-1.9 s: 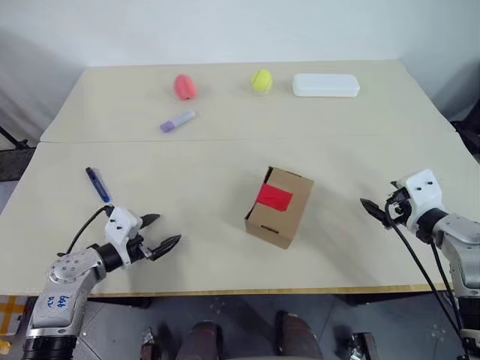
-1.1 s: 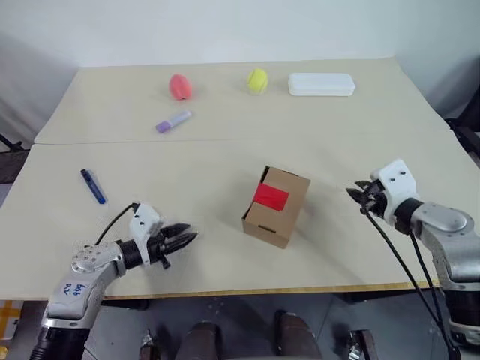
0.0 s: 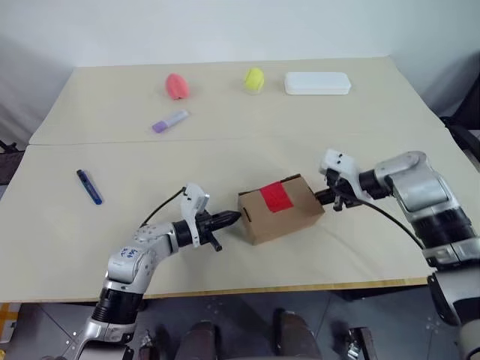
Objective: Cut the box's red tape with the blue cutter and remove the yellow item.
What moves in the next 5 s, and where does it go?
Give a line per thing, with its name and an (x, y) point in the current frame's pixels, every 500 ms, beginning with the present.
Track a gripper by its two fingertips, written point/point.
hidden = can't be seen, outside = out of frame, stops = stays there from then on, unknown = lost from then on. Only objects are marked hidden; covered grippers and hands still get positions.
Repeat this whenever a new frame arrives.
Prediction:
cardboard box with red tape: (281, 209) (276, 209) (292, 214) stops
blue cutter: (89, 187) (101, 181) (101, 181) (96, 183) (93, 184) (92, 184) (92, 184) (92, 184) (89, 184) (106, 188) (139, 191)
left gripper: (239, 213)/(241, 215) (241, 191)/(243, 194) (259, 189)/(260, 192) (233, 190)/(235, 193) (193, 190)/(211, 201) (105, 203)/(139, 207) (53, 204)/(93, 191) (71, 195)/(107, 186) (83, 196)/(101, 189) (105, 198)/(111, 196) (132, 199)/(138, 201)
right gripper: (312, 196)/(314, 194) (310, 222)/(312, 220) (325, 240)/(328, 238) (369, 217)/(374, 204) (345, 167)/(367, 149) (308, 151)/(328, 134) (284, 151)/(301, 130) (282, 156)/(298, 135) (282, 157)/(300, 136) (278, 159)/(296, 136) (271, 161)/(288, 134)

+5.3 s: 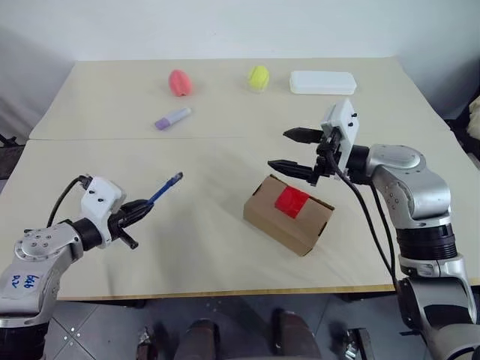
cardboard box with red tape: (289, 214) (287, 214) (287, 214) (287, 214) (287, 214) (286, 214) (284, 214) (284, 214) (284, 214) (282, 214) (278, 213)
blue cutter: (158, 193) (172, 215) (178, 232) (192, 254) (192, 254) (192, 257) (191, 260) (190, 258) (192, 259) (190, 262) (186, 266)
left gripper: (149, 200)/(154, 204) (160, 220)/(164, 225) (164, 236)/(169, 244) (178, 253)/(186, 276) (178, 248)/(187, 275) (181, 253)/(185, 267) (180, 259)/(182, 270) (182, 256)/(183, 270) (185, 257)/(186, 266) (183, 260)/(183, 268) (178, 265)/(177, 274)
right gripper: (267, 163)/(283, 133) (271, 169)/(287, 141) (271, 172)/(288, 144) (273, 175)/(290, 147) (272, 176)/(289, 147) (269, 187)/(282, 154) (256, 208)/(265, 170) (244, 216)/(251, 177) (245, 213)/(252, 175) (236, 228)/(241, 203) (221, 254)/(221, 250)

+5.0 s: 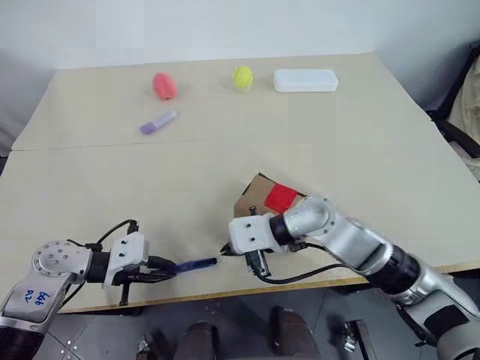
blue cutter: (186, 266) (187, 267) (188, 268) (189, 269) (189, 269) (192, 260) (203, 222) (213, 187) (215, 186) (215, 181) (239, 153)
left gripper: (178, 265)/(177, 274) (179, 266)/(178, 275) (180, 266)/(179, 276) (181, 267)/(181, 277) (181, 267)/(181, 277) (184, 259)/(184, 267) (194, 224)/(195, 231) (204, 190)/(206, 198) (209, 189)/(210, 197) (203, 185)/(208, 198) (196, 182)/(211, 211)
right gripper: (221, 254)/(221, 250) (216, 259)/(216, 257) (213, 262)/(214, 259) (211, 265)/(211, 261) (198, 267)/(199, 263) (198, 237)/(197, 229) (207, 201)/(213, 186) (214, 178)/(227, 159) (211, 191)/(222, 175) (219, 182)/(223, 172) (247, 154)/(251, 144)

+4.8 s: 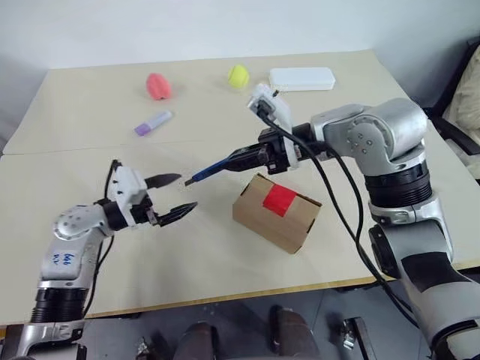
cardboard box with red tape: (278, 213) (283, 213) (283, 213) (287, 214) (291, 214) (295, 215) (297, 217) (299, 219) (301, 222) stops
blue cutter: (215, 168) (275, 130) (305, 155) (313, 164) (321, 173) (330, 181) (333, 185) (337, 188) (342, 193) (342, 198) (344, 205)
left gripper: (181, 175)/(198, 202) (219, 191)/(232, 223) (265, 195)/(268, 202) (268, 197)/(270, 203) (270, 200)/(273, 205) (273, 202)/(275, 206) (277, 202)/(279, 207) (281, 203)/(283, 207) (285, 203)/(287, 208) (283, 205)/(285, 209) (283, 207)/(285, 211)
right gripper: (223, 168)/(227, 158) (282, 132)/(286, 124) (307, 158)/(312, 151) (315, 168)/(320, 160) (323, 178)/(328, 169) (331, 185)/(337, 177) (335, 189)/(341, 180) (338, 193)/(345, 184) (344, 198)/(352, 188) (342, 204)/(351, 195) (346, 214)/(355, 205)

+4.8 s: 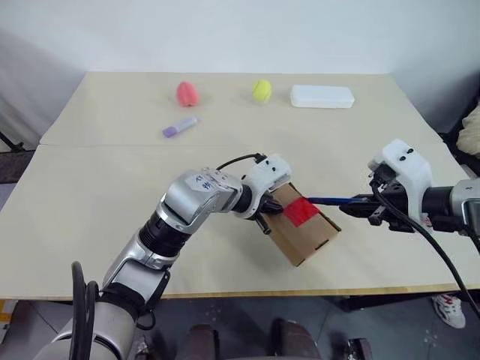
blue cutter: (340, 201) (349, 211) (351, 205) (352, 199) (344, 199) (340, 201) (346, 207) (355, 217) (357, 220) (346, 210) (355, 180)
left gripper: (281, 206)/(283, 210) (286, 208)/(288, 211) (286, 208)/(288, 212) stops
right gripper: (338, 208)/(348, 199) (357, 223)/(366, 214) (356, 216)/(365, 207) (355, 209)/(365, 200) (346, 208)/(355, 199) (342, 211)/(351, 202) (349, 216)/(358, 207) (360, 228)/(369, 219) (363, 233)/(372, 224) (347, 222)/(356, 213) (353, 192)/(362, 184)

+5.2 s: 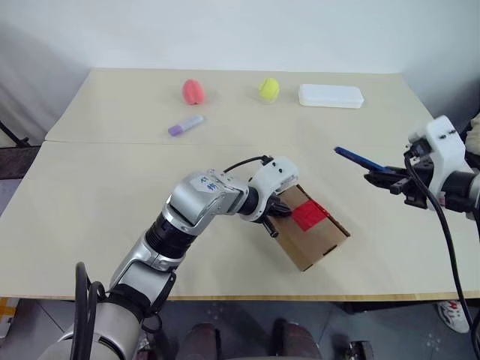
cardboard box with red tape: (306, 227) (305, 226) (295, 223) (296, 224) (289, 214) (257, 210) (255, 209) (255, 209) (258, 210) stops
blue cutter: (365, 163) (360, 210) (352, 205) (358, 207) (354, 205) (358, 205) (354, 204) (353, 204) hidden hidden (352, 205)
left gripper: (289, 209)/(292, 213) (288, 209)/(290, 212) (273, 205)/(275, 209) (239, 226)/(242, 229) (259, 214)/(262, 218) (233, 200)/(235, 202) (221, 193)/(223, 196) (259, 187)/(260, 191) stops
right gripper: (364, 176)/(373, 169) (371, 226)/(401, 223) (355, 194)/(385, 178) (326, 198)/(330, 195) (307, 197)/(310, 195) (281, 207)/(283, 204) (288, 184)/(291, 181) (281, 192)/(299, 167) (290, 209)/(305, 186) (304, 226)/(317, 202) (282, 218)/(301, 202)

